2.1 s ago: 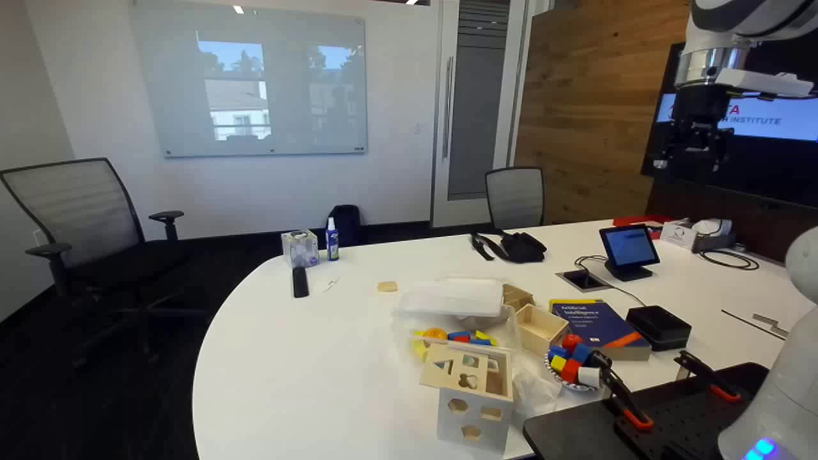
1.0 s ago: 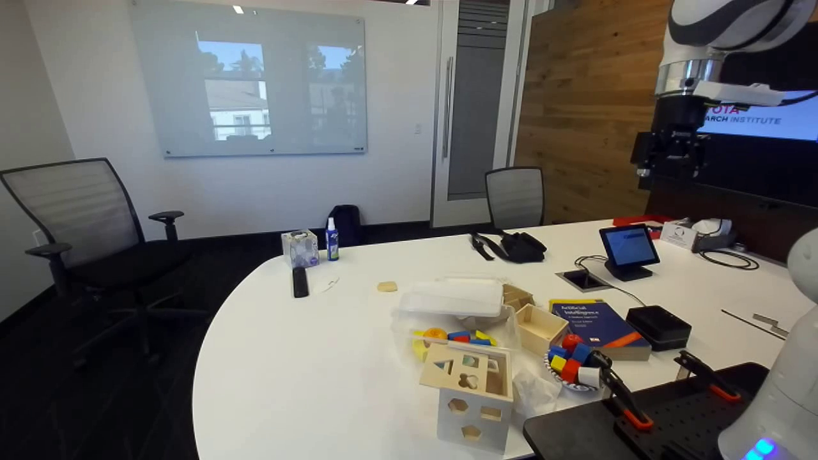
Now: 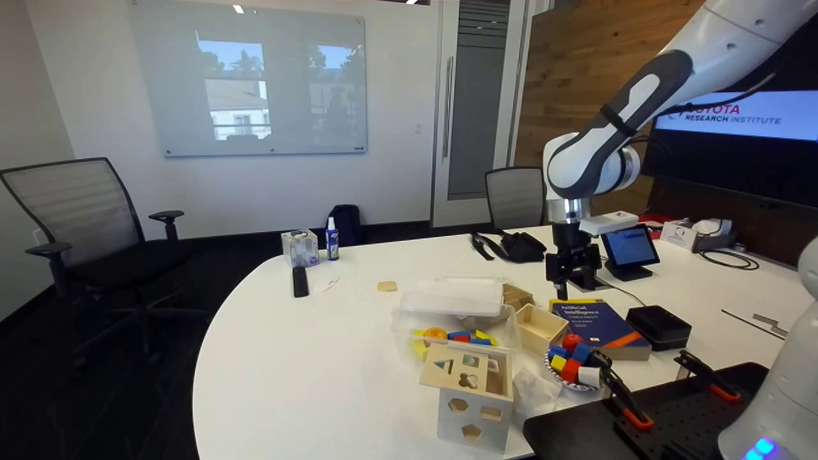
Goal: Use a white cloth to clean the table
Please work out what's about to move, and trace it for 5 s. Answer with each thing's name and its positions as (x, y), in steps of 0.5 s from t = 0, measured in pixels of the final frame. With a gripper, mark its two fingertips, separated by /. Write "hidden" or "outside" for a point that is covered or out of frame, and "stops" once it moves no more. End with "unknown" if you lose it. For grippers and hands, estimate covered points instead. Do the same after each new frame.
white cloth: (533, 394) (533, 394) (533, 394) (533, 394) (533, 394) (533, 394) (532, 396) (532, 396) (532, 395) (525, 385) (538, 355)
gripper: (587, 290)/(563, 300) (577, 327)/(554, 341) (569, 351)/(547, 368) (563, 362)/(543, 381) (554, 363)/(537, 385) (545, 366)/(529, 390) (538, 373)/(527, 390) (534, 380)/(533, 383) (534, 380)/(534, 380) (525, 364)/(525, 365) (533, 335)/(533, 335)

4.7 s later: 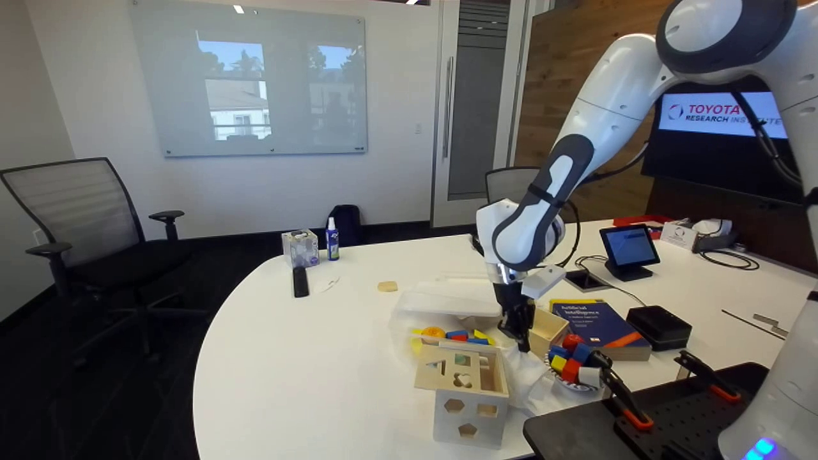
white cloth: (523, 373) (552, 340) (605, 317) (651, 321) (671, 339) (658, 363) (651, 368) (643, 365) (634, 362) (635, 362) (648, 366)
gripper: (523, 350)/(523, 350) (550, 318)/(549, 318) (609, 289)/(609, 289) (664, 295)/(663, 295) (679, 315)/(678, 315) (674, 351)/(674, 351) (668, 357)/(667, 357) (679, 361)/(679, 361) (626, 346)/(626, 346) (603, 345)/(603, 345) (643, 374)/(643, 374)

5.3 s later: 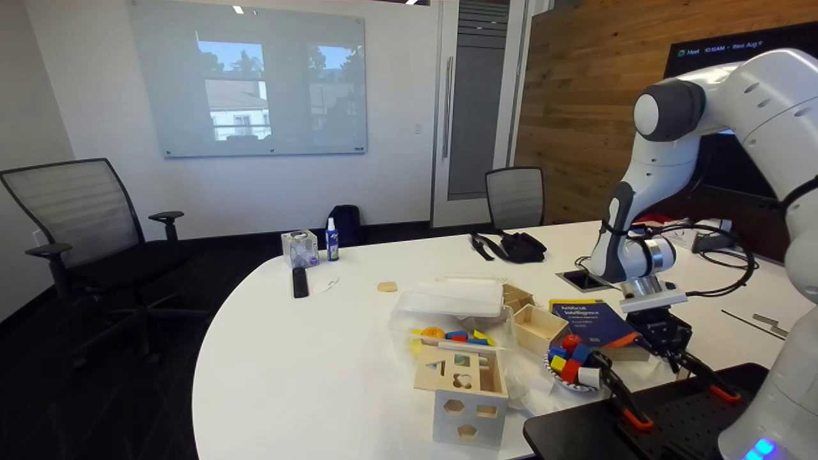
white cloth: (657, 369) (655, 370) (640, 372) (635, 374) (644, 374) (647, 373) (636, 374) (631, 374) (647, 369) stops
gripper: (676, 371)/(676, 371) (667, 358)/(667, 358) (625, 355)/(625, 355) (634, 370)/(634, 371) (674, 372)/(674, 372) (673, 356)/(672, 356) (624, 352)/(623, 352) (632, 368)/(632, 368) (667, 368)/(667, 367) (677, 349)/(676, 349) (636, 348)/(635, 348)

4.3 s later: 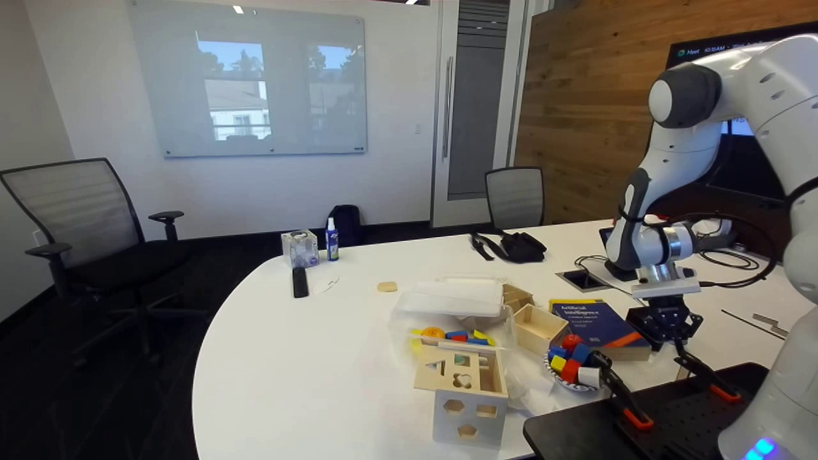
white cloth: (658, 367) (654, 368) (649, 369) (645, 370) (629, 352) (575, 311) (535, 317) (547, 345) (546, 365) (544, 378) (541, 382)
gripper: (682, 354)/(681, 354) (650, 346)/(650, 346) (620, 357)/(619, 357) (644, 367)/(644, 367) (629, 332)/(629, 332) (568, 289)/(567, 289) (543, 289)/(543, 289) (560, 318)/(560, 318) (564, 342)/(564, 342) (548, 351)/(548, 351) (543, 357)/(543, 357)

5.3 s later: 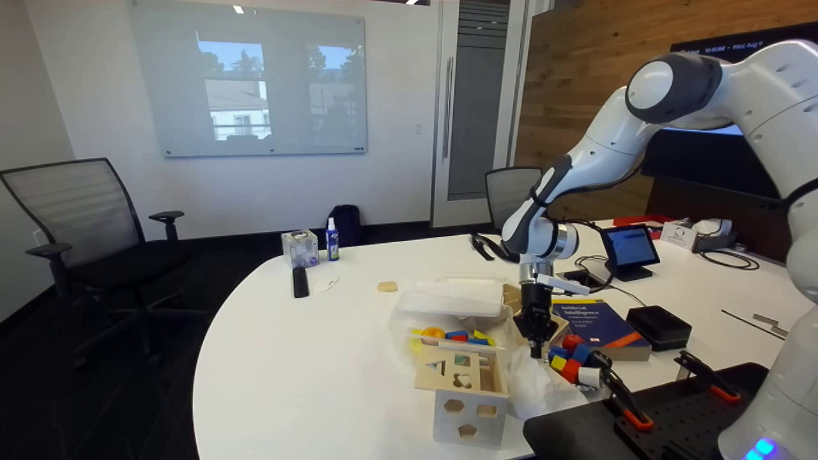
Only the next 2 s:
gripper: (536, 358)/(536, 358) (529, 356)/(528, 356) (536, 347)/(519, 346) (543, 306)/(517, 306) (555, 267)/(528, 270)

